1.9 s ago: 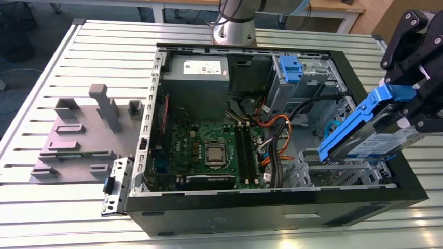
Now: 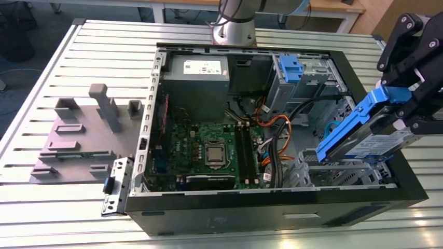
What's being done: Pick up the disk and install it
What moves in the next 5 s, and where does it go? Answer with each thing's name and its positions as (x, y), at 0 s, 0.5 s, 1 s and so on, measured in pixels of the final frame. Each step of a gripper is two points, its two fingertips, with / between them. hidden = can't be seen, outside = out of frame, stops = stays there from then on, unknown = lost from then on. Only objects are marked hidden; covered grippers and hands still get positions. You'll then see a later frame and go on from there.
hard disk in blue caddy: (377, 127) (376, 127) (375, 127) (374, 126) (372, 126) (369, 125) (365, 124) (364, 126) (363, 127) (361, 129) (359, 129)
gripper: (376, 108)/(385, 126) (374, 107)/(383, 125) (373, 107)/(382, 125) (373, 107)/(382, 125) (371, 107)/(380, 125) (368, 107)/(376, 125) (364, 106)/(372, 124) (363, 109)/(371, 126) (362, 111)/(371, 128) (360, 111)/(368, 128) (358, 111)/(366, 128)

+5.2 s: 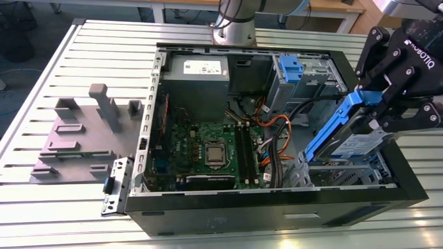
hard disk in blue caddy: (358, 129) (355, 130) (354, 131) (353, 133) (352, 135) (351, 136) (350, 137) stops
gripper: (356, 112)/(364, 128) (354, 113)/(362, 129) (353, 115)/(361, 131) (351, 117)/(359, 133) (350, 119)/(358, 135) (349, 120)/(357, 136) stops

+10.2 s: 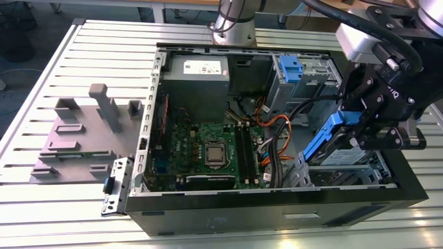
hard disk in blue caddy: (344, 145) (344, 145) (341, 148) (336, 154) (330, 161) (325, 168) (319, 174) stops
gripper: (343, 129)/(349, 144) (342, 129)/(349, 145) (342, 129)/(349, 145) (342, 127)/(350, 147) (341, 125)/(351, 149) (341, 126)/(351, 148) (343, 131)/(348, 143) (345, 137)/(345, 138) stops

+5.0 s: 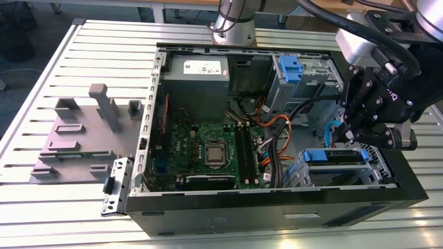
gripper: (346, 138)/(346, 138) (347, 138)/(347, 138) (348, 138)/(348, 138) (348, 139)/(348, 139) (348, 140)/(348, 140) (349, 141)/(349, 141) (350, 141)/(350, 141) (352, 141)/(352, 141) (355, 141)/(355, 141) (357, 141)/(357, 141) (358, 141)/(358, 141)

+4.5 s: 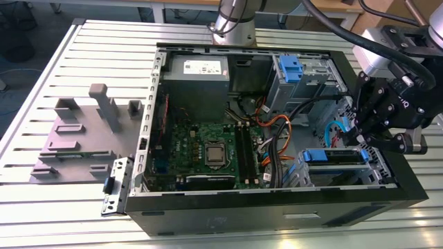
gripper: (357, 141)/(357, 141) (358, 141)/(358, 141) (360, 141)/(360, 141) (361, 141)/(361, 141) (362, 141)/(362, 141) (362, 141)/(362, 141) (362, 141)/(362, 141) (361, 139)/(363, 143) (359, 134)/(366, 148) stops

